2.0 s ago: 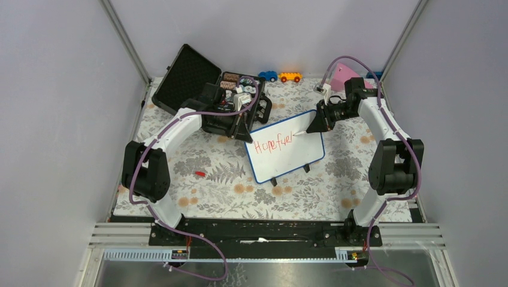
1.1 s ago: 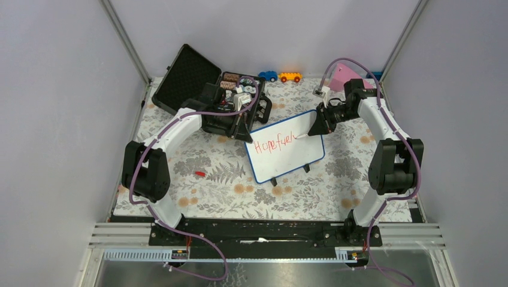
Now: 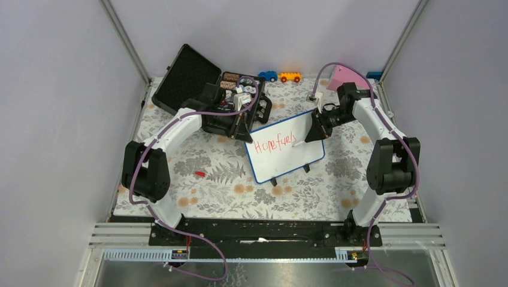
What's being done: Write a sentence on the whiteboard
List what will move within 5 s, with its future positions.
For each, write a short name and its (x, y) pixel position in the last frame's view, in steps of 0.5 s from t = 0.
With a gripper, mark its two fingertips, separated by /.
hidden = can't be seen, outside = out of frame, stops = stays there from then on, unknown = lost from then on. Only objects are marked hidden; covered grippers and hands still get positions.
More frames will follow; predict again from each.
white marker with red tip: (305, 141) (302, 148) (293, 162) (287, 160) (281, 159) (280, 157) (280, 159) (281, 164) (281, 164) (281, 156) (281, 156)
robot's right gripper: (305, 141)/(306, 140) (304, 147)/(304, 146) (294, 161)/(294, 160) (287, 160)/(287, 159) (281, 160)/(282, 158) (280, 156)/(280, 154) (280, 157)/(281, 156) (282, 164)/(283, 163) (280, 163)/(281, 162) (282, 155)/(282, 154) (281, 155)/(282, 154)

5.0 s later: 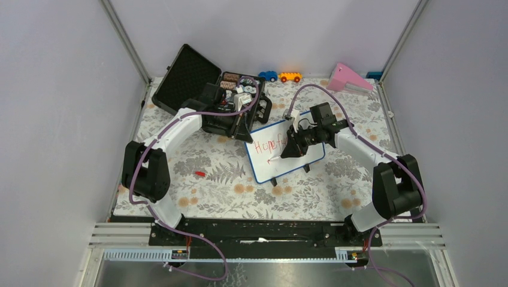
robot's right gripper: (281, 156)/(282, 155) (283, 162)/(284, 161) (283, 164)/(283, 163) (283, 160)/(284, 159) (282, 158)/(282, 157) (282, 161)/(283, 160) (283, 166)/(284, 165) (282, 162)/(283, 161) (282, 160)/(283, 159) (285, 160)/(285, 159) (286, 162)/(286, 161)

